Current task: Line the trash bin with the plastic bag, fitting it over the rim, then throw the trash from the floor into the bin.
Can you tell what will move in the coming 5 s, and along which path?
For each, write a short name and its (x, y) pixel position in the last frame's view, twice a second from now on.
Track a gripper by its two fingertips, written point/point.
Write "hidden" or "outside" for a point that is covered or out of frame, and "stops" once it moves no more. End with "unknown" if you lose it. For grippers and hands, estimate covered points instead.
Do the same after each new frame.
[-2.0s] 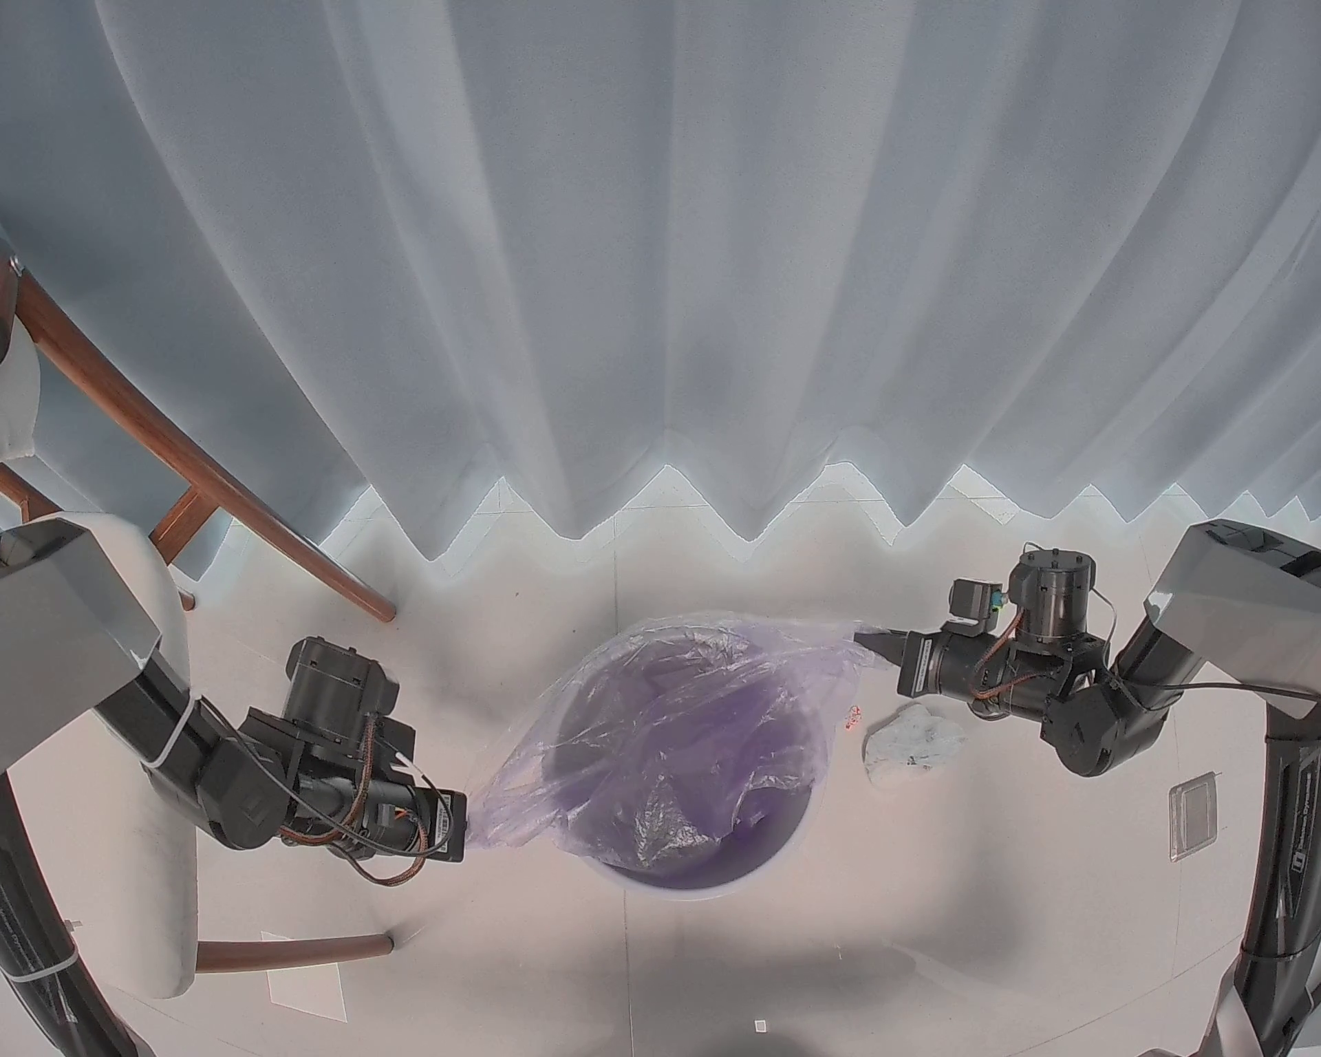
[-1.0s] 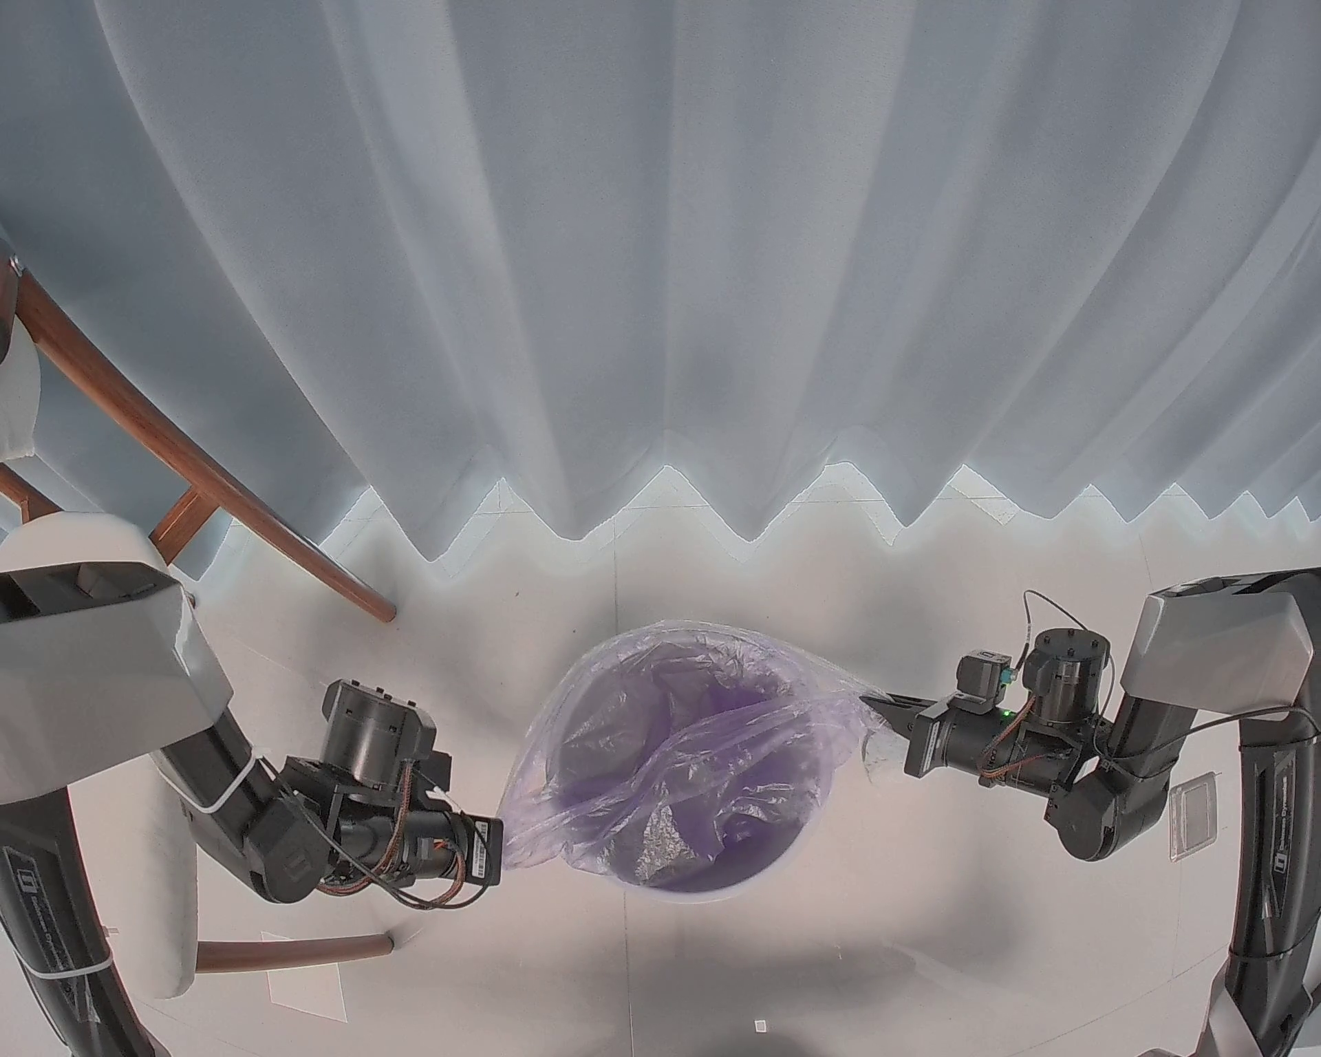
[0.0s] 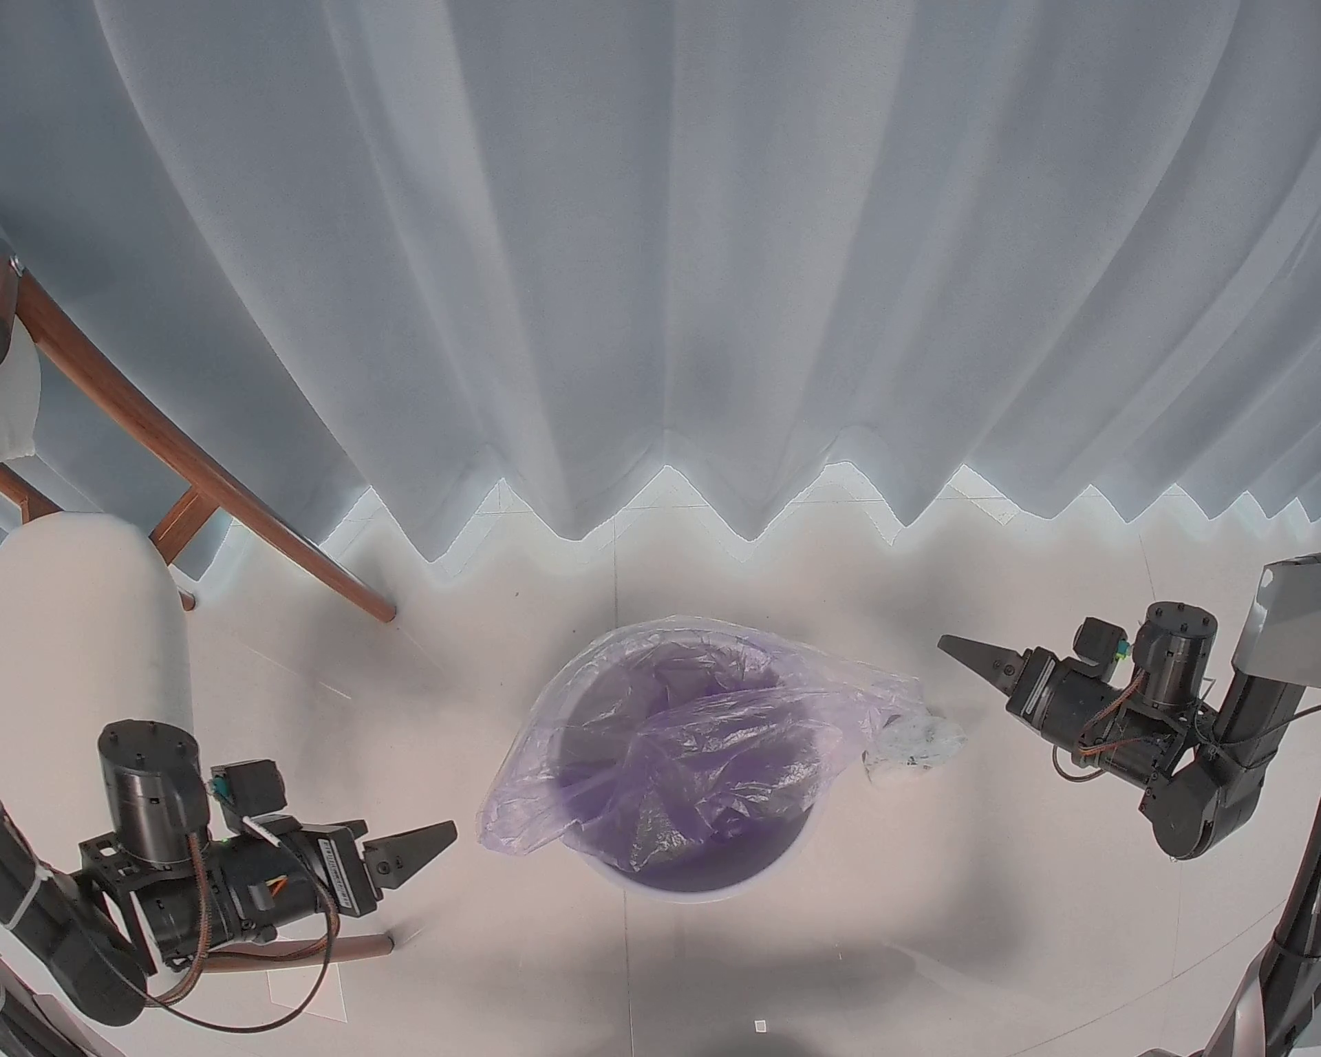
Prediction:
purple plastic bag: (677, 745) (677, 745) (674, 745) (671, 745) (669, 748) (670, 762) (671, 776) (675, 780) stops
robot's left gripper: (367, 829)/(452, 832) (336, 813)/(403, 801) (319, 827)/(379, 821) (321, 835)/(386, 838) (320, 838)/(386, 841) (394, 900)/(471, 928) (459, 958)/(549, 990) (570, 983)/(669, 967) (609, 944)/(666, 928) (585, 990)/(591, 990) (605, 991)/(620, 990)
robot's right gripper: (942, 651)/(982, 682) (816, 762)/(895, 793) (694, 729)/(785, 774) (689, 682)/(765, 758) (746, 734)/(750, 739) (779, 880)/(784, 884) (774, 945)/(779, 946) (788, 954)/(793, 955) (783, 975)/(788, 975) stops

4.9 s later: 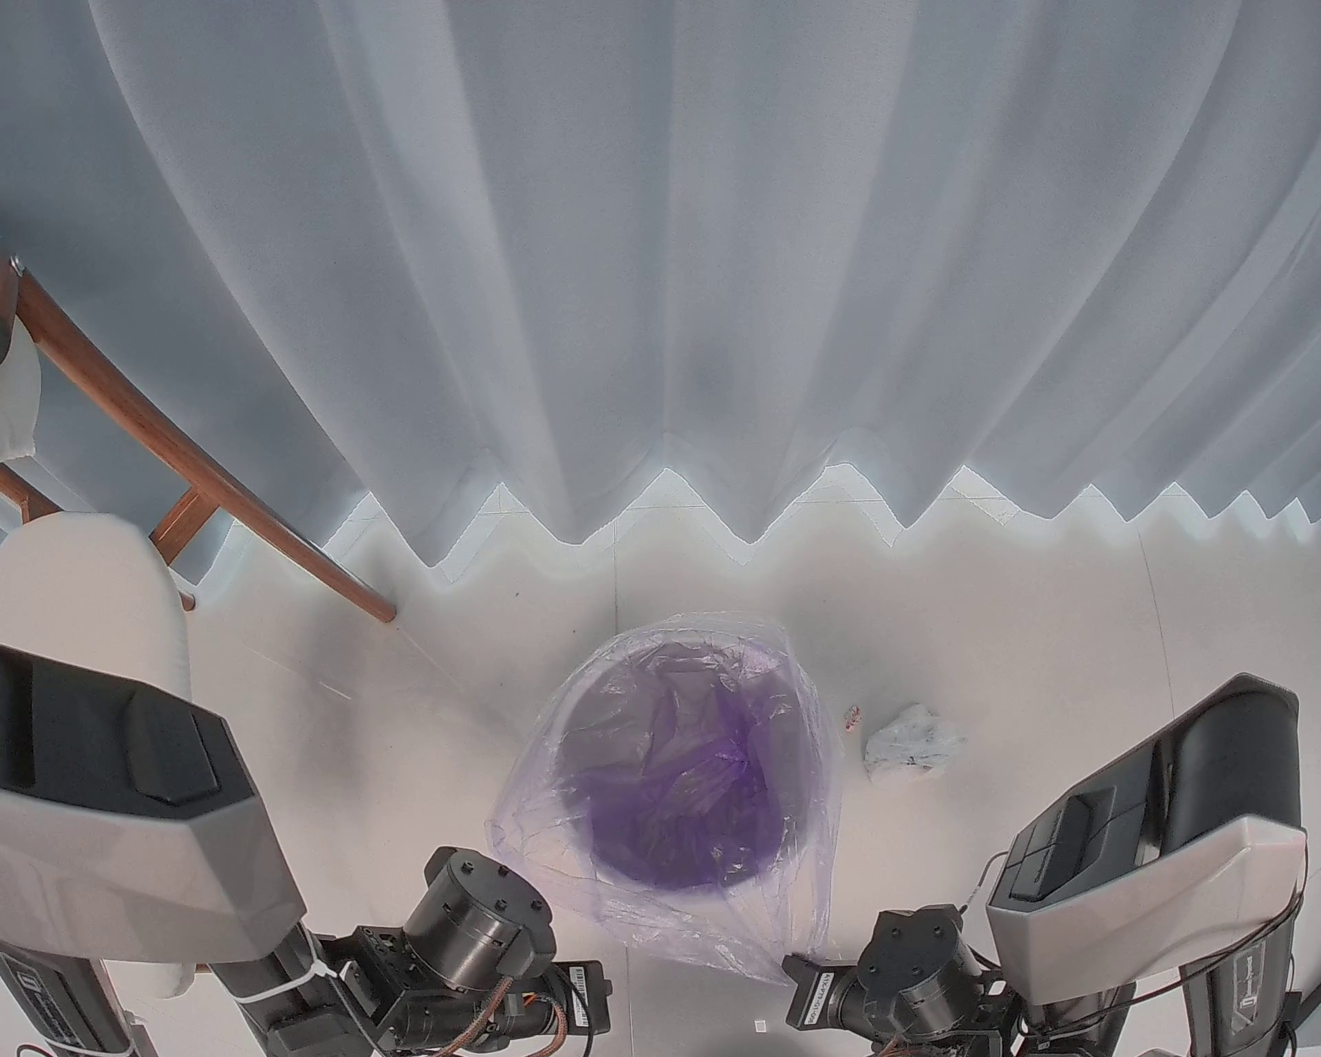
robot's left gripper: (601, 990)/(606, 989) (598, 948)/(694, 914) (633, 933)/(653, 928) (596, 971)/(601, 971) (590, 979)/(595, 980) (603, 965)/(608, 965) (609, 965)/(614, 965) (607, 968)/(612, 969) (602, 936)/(607, 936) (592, 899)/(597, 898) (532, 913)/(634, 913)
robot's right gripper: (790, 968)/(795, 968) (789, 968)/(795, 968) (789, 970)/(794, 970) (789, 952)/(794, 952) (788, 919)/(875, 921) (814, 811)/(905, 786) (807, 759)/(889, 736) (880, 727)/(884, 726) (862, 718)/(867, 718) (855, 716)/(860, 716) (828, 720)/(903, 713)

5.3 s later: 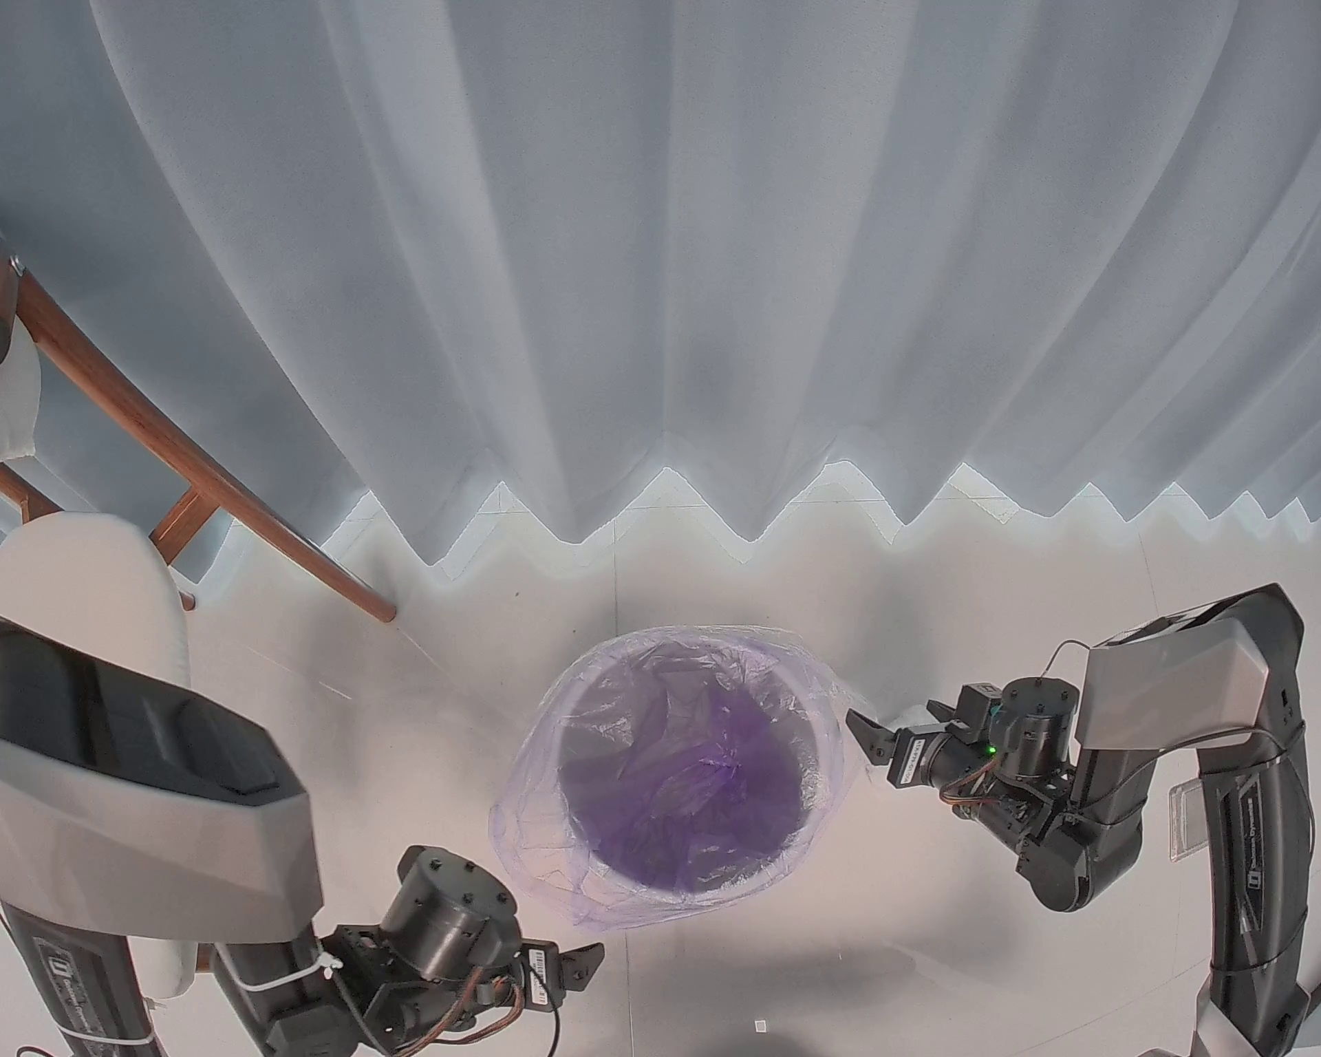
purple plastic bag: (673, 772) (673, 772) (673, 758) (673, 724) (673, 716) (673, 716) (661, 718) (664, 785) (701, 814) (740, 831) (743, 823)
round trash bin: (685, 768) (685, 768) (687, 753) (687, 716) (687, 708) (687, 708) (679, 711) (674, 777) (713, 811) (752, 835) (748, 831)
robot's left gripper: (489, 939)/(596, 951) (501, 867)/(607, 885) (436, 840)/(531, 882) (387, 827)/(474, 873) (357, 807)/(455, 895) (238, 651)/(350, 738) (203, 608)/(312, 677) (209, 599)/(303, 685) (308, 664)/(377, 730) (369, 746)/(442, 778) (430, 744)/(527, 801)
robot's right gripper: (851, 722)/(928, 714) (907, 723)/(974, 729) (936, 776)/(1003, 793) (898, 750)/(984, 779) (791, 730)/(893, 735) (761, 747)/(862, 736) (755, 741)/(814, 734) (780, 742)/(793, 741) (820, 773)/(832, 768) (897, 778)/(908, 772) (884, 756)/(896, 750)

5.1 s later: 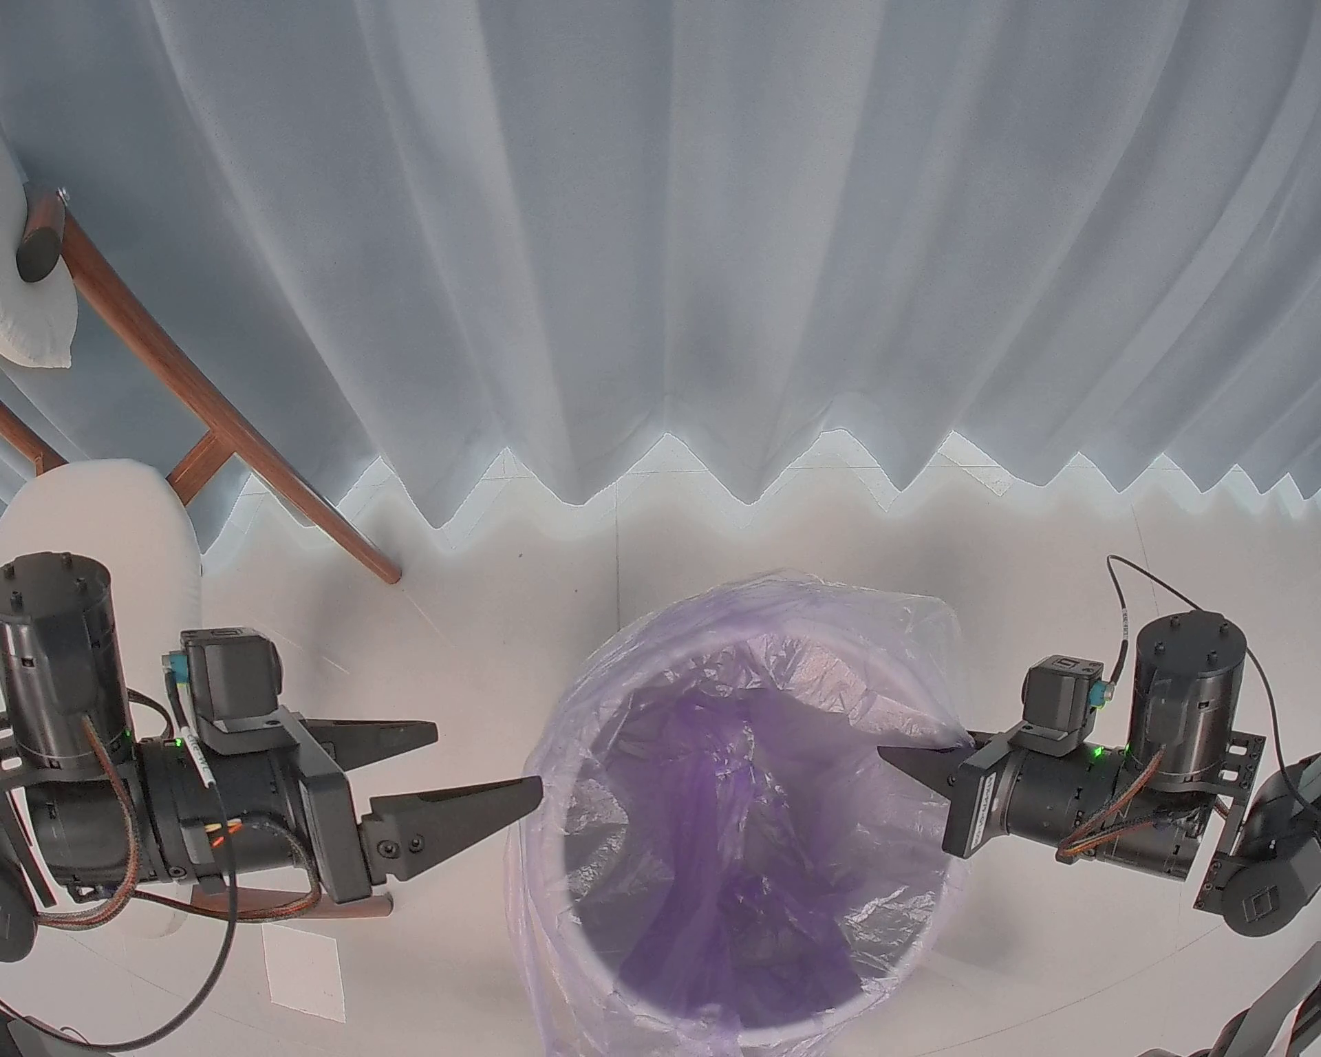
purple plastic bag: (743, 822) (729, 817) (720, 812) (716, 812) (708, 819) (708, 812) (722, 792) (735, 740) (738, 692) (746, 709) (752, 706)
round trash bin: (747, 830) (733, 822) (727, 815) (724, 819) (719, 834) (721, 828) (731, 797) (732, 730) (733, 685) (740, 701) (746, 699)
robot's left gripper: (437, 735)/(537, 793) (458, 747)/(550, 797) (485, 758)/(490, 760) (478, 754)/(483, 756) (456, 738)/(461, 740) (449, 749)/(454, 750) (390, 772)/(394, 774) (409, 774)/(414, 776) (450, 786)/(503, 800) (501, 795)/(626, 827) (555, 802)/(685, 800)
robot's right gripper: (882, 753)/(893, 747) (864, 743)/(875, 737) (860, 727)/(872, 721) (861, 716)/(872, 711) (861, 714)/(870, 709) (875, 706)/(881, 702) (879, 681)/(889, 679) (864, 630)/(876, 630) stops

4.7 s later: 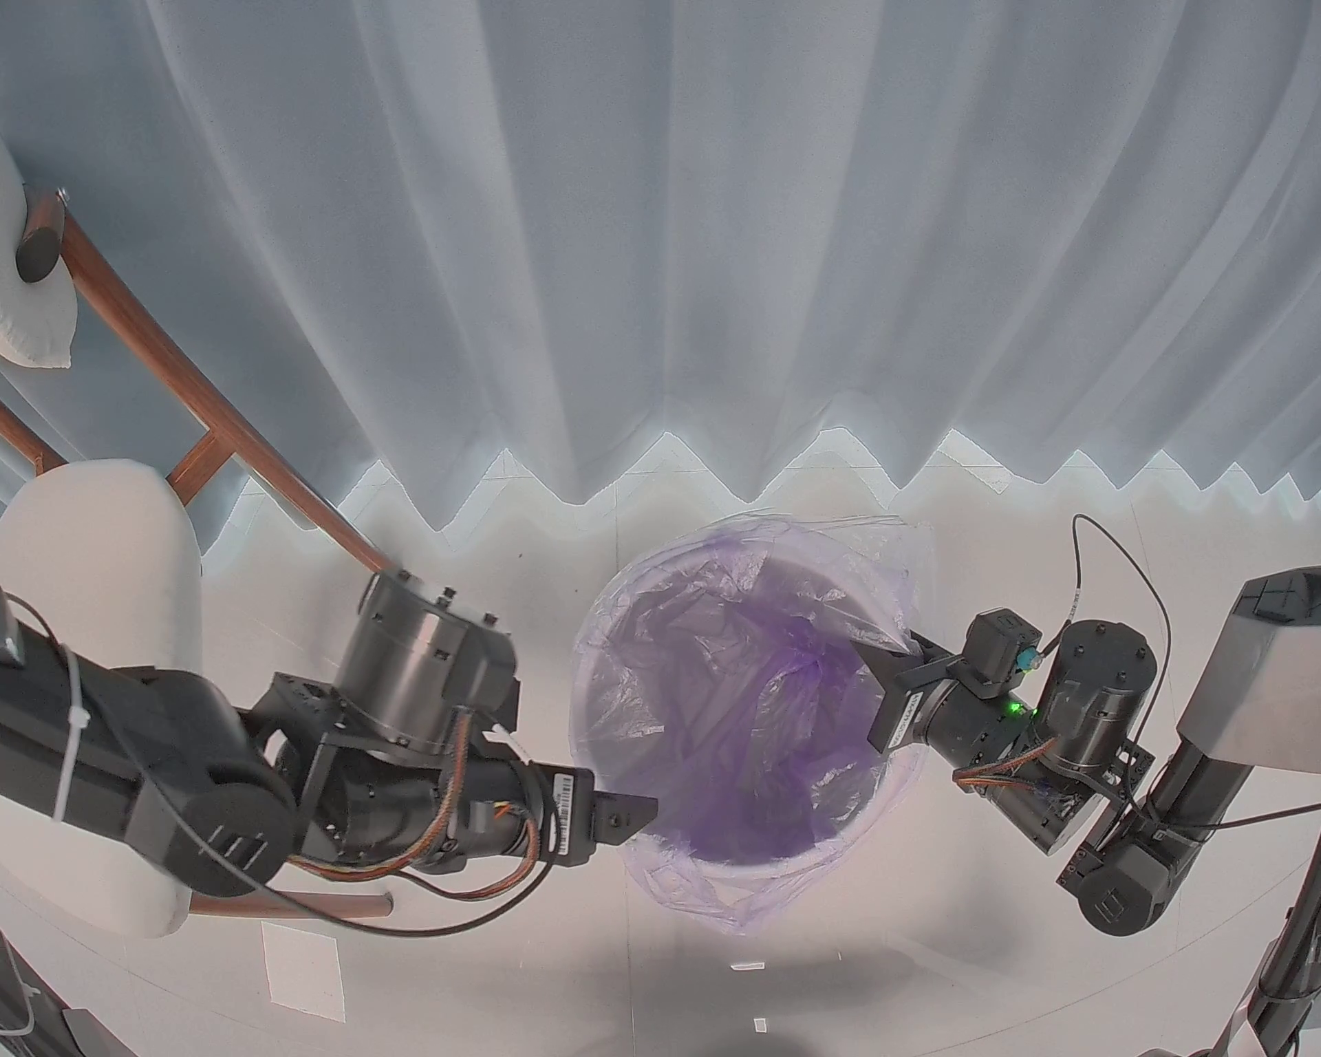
purple plastic bag: (747, 712) (755, 702) (757, 689) (751, 687) (763, 701) (766, 707) (754, 746) (743, 770) (738, 769) (739, 775) (732, 790)
round trash bin: (741, 704) (749, 696) (753, 683) (751, 681) (763, 688) (767, 688) (750, 734) (735, 770) (733, 773) (743, 795) (737, 812)
robot's left gripper: (523, 791)/(650, 810) (573, 799)/(701, 791) (578, 748)/(701, 722) (567, 723)/(673, 694) (616, 719)/(631, 715) (615, 717)/(631, 713) (587, 747)/(602, 746) (581, 743)/(597, 746) (577, 735)/(593, 737) (581, 752)/(596, 755) (580, 765)/(595, 769)
robot's right gripper: (853, 635)/(867, 632) (858, 623)/(871, 619) (866, 612)/(879, 610) (869, 608)/(882, 607) (869, 622)/(890, 619) (851, 785)/(936, 745) (966, 632)/(1012, 648) (991, 692)/(1031, 714) (943, 721)/(984, 734) (937, 671)/(940, 672) (945, 679)/(948, 680)

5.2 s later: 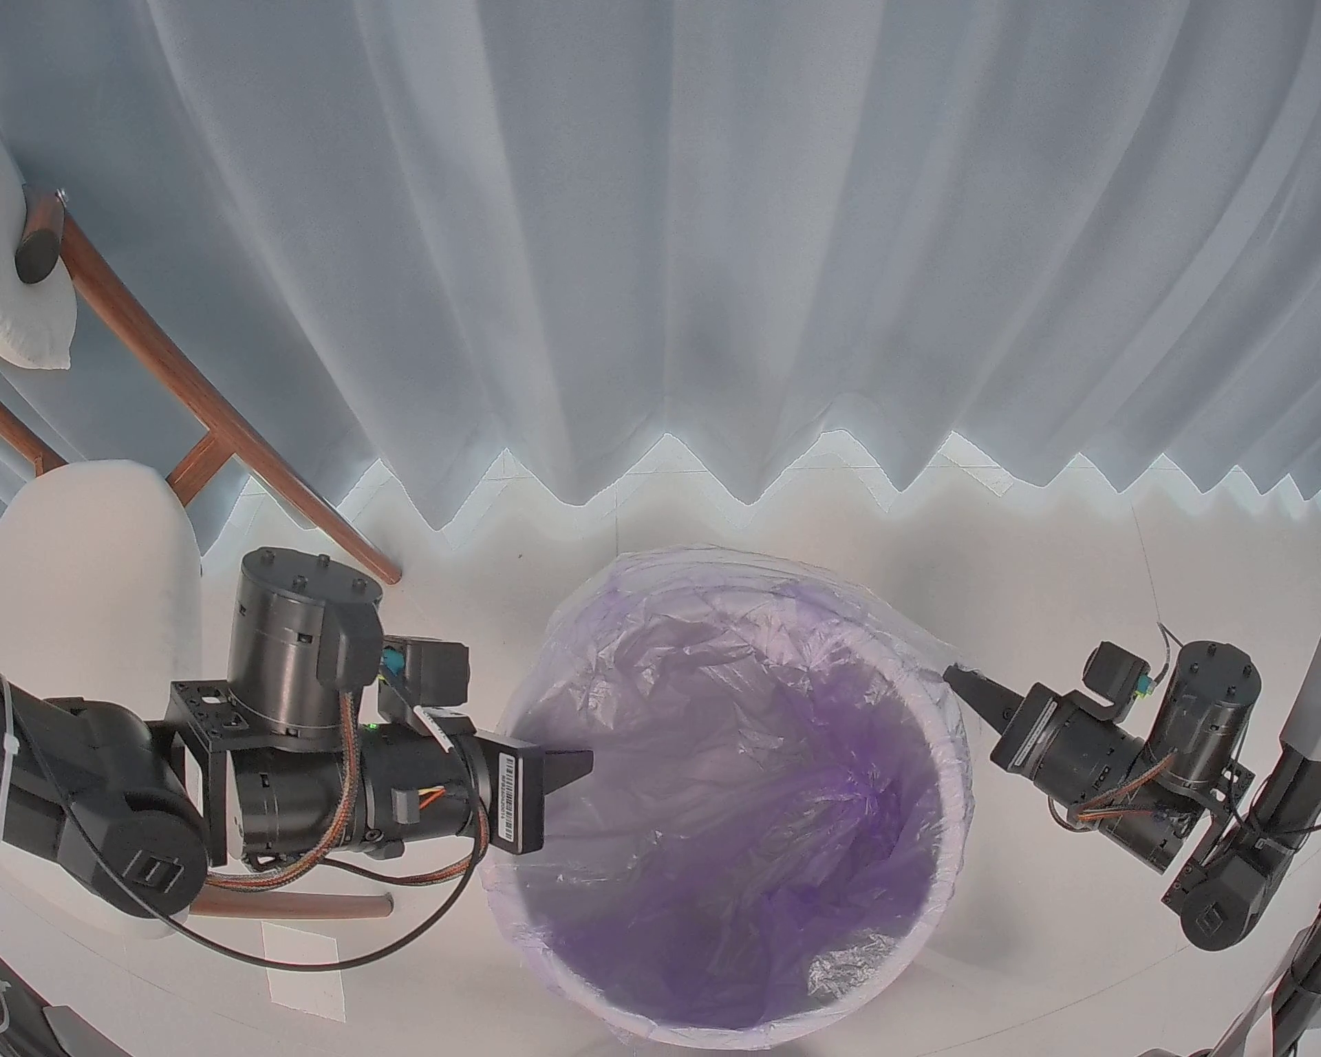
purple plastic bag: (729, 797) (720, 787) (692, 773) (665, 760) (659, 758) (667, 764) (668, 770) (667, 775) stops
round trash bin: (733, 817) (718, 801) (693, 785) (669, 768) (665, 765) (675, 774) (676, 780) (674, 786) (677, 792) stops
robot's left gripper: (576, 760)/(590, 764) (559, 739)/(574, 742) (526, 709)/(541, 712) (521, 679)/(536, 684) (523, 672)/(539, 678) (539, 675)/(554, 680) (540, 690)/(556, 698) (539, 692)/(555, 699) (548, 701)/(564, 709) (475, 643)/(606, 672) (361, 643)/(469, 646)
robot's right gripper: (948, 683)/(951, 684) (978, 700)/(1026, 728) (976, 711)/(1028, 713) (880, 689)/(970, 687) (828, 772)/(933, 746) (765, 768)/(883, 744) (769, 780)/(889, 755) (777, 790)/(885, 766) (822, 788)/(838, 785) stops

